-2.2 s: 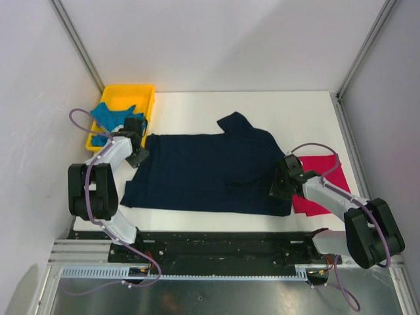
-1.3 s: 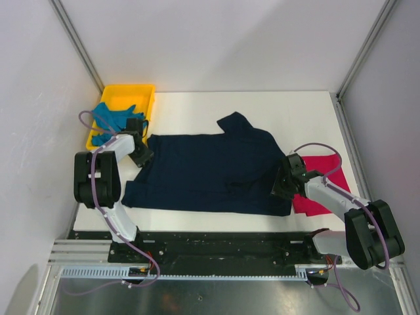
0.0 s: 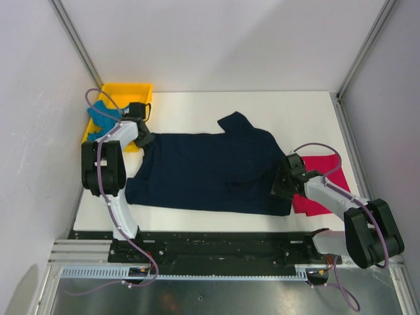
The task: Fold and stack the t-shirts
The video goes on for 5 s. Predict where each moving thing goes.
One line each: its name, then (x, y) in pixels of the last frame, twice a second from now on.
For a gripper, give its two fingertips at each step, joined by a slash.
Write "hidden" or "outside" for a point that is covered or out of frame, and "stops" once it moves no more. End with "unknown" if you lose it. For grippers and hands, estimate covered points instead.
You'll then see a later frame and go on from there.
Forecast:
robot's left gripper: (144, 145)/(147, 144) (139, 139)/(148, 134) (148, 162)/(152, 158) (151, 185)/(155, 182) (159, 187)/(163, 184) (159, 186)/(165, 181) (148, 172)/(154, 167) (141, 170)/(148, 164) (135, 165)/(144, 157) (138, 195)/(146, 186) (129, 199)/(139, 189)
robot's right gripper: (271, 193)/(276, 195) (272, 193)/(276, 195) (270, 195)/(274, 197) (271, 196)/(276, 198) (279, 192)/(282, 195) (290, 194)/(293, 198) (286, 196)/(289, 199) (284, 196)/(288, 199) (281, 192)/(285, 194) (272, 198)/(277, 200) (271, 207)/(275, 209)

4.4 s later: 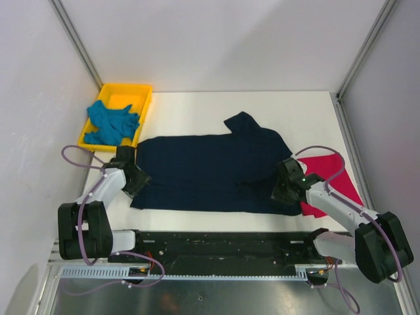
robot's left gripper: (138, 194)/(147, 185) (130, 200)/(140, 190) (127, 186)/(137, 176) (133, 187)/(139, 180) (136, 189)/(139, 185) (137, 185)/(137, 185) stops
robot's right gripper: (273, 197)/(277, 199) (271, 205)/(275, 207) (270, 197)/(275, 199) (270, 189)/(274, 191) (272, 189)/(276, 191) (274, 184)/(279, 186) (273, 177)/(279, 180) (271, 177)/(276, 179) (271, 173)/(274, 175) (270, 174)/(273, 176) (273, 172)/(273, 172)

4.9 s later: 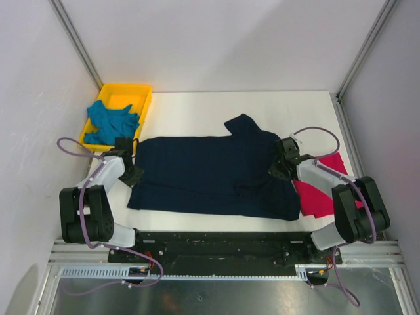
robot's left gripper: (137, 184)/(137, 184) (136, 182)/(136, 182) (136, 180)/(136, 180) (137, 175)/(137, 175) (136, 177)/(140, 172) (131, 183)/(136, 178) (135, 199)/(138, 195) (134, 198)/(135, 197) stops
robot's right gripper: (272, 173)/(272, 173) (277, 168)/(277, 168) (280, 168)/(280, 168) (279, 163)/(279, 163) (277, 161)/(277, 161) (272, 163)/(277, 165) (268, 175)/(273, 176) (252, 181)/(258, 182) (204, 199)/(211, 194) (181, 203)/(187, 196) (178, 202)/(182, 198)

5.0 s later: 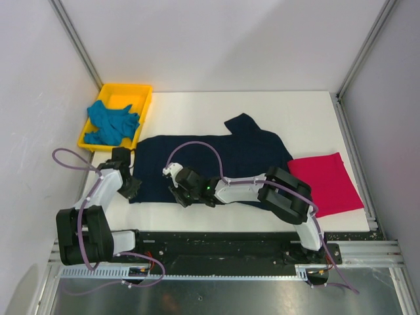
robot's left gripper: (134, 195)/(134, 195) (130, 184)/(130, 184) (125, 173)/(125, 173) (123, 171)/(123, 171) (134, 193)/(138, 188) (132, 192)/(133, 192) (119, 193)/(125, 188) (135, 174)/(140, 171) (149, 182)/(153, 180) (150, 192)/(155, 188) (147, 185)/(154, 179)
robot's right gripper: (178, 201)/(181, 198) (182, 183)/(182, 183) (181, 177)/(181, 177) (184, 177)/(184, 177) (179, 183)/(182, 181) (185, 170)/(190, 168) (229, 180)/(235, 180) (253, 180)/(259, 181) (272, 198)/(278, 201) (284, 203)/(289, 207) (284, 196)/(290, 200)

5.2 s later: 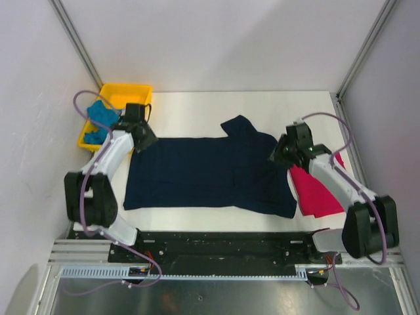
navy t-shirt: (213, 171) (213, 171) (213, 170) (213, 170) (213, 170) (213, 170) (214, 169) (214, 169) (212, 178) (211, 184) (211, 184)
robot's left gripper: (146, 147)/(154, 143) (144, 142)/(151, 138) (141, 144)/(147, 140) (146, 142)/(146, 142) (146, 145)/(146, 145) (147, 145)/(147, 145) (146, 143)/(146, 143) (143, 142)/(143, 142) (138, 149)/(138, 149) (132, 163)/(137, 159) (130, 164)/(135, 157)
robot's right gripper: (269, 159)/(275, 162) (257, 145)/(263, 147) (256, 145)/(262, 147) (257, 146)/(263, 148) (260, 127)/(267, 130) (246, 123)/(255, 124) (252, 126)/(252, 126) (260, 114)/(260, 114) (260, 154)/(260, 154) (265, 174)/(265, 174) (261, 175)/(261, 175)

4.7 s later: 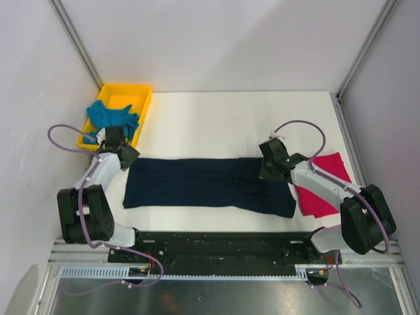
robot's left gripper: (129, 164)/(135, 157) (133, 164)/(137, 158) (133, 160)/(135, 157) (130, 168)/(130, 168) (125, 173)/(127, 169) (133, 164)/(134, 161) (143, 164)/(145, 162) (137, 171)/(138, 169) (132, 178)/(134, 175) stops
robot's right gripper: (263, 176)/(263, 176) (259, 174)/(259, 174) (258, 175)/(258, 175) (258, 175)/(258, 175) (257, 176)/(257, 176) (256, 176)/(256, 176) (256, 176)/(256, 176) (256, 176)/(256, 176) (256, 176)/(256, 176) (256, 170)/(256, 170) (256, 181)/(256, 181)

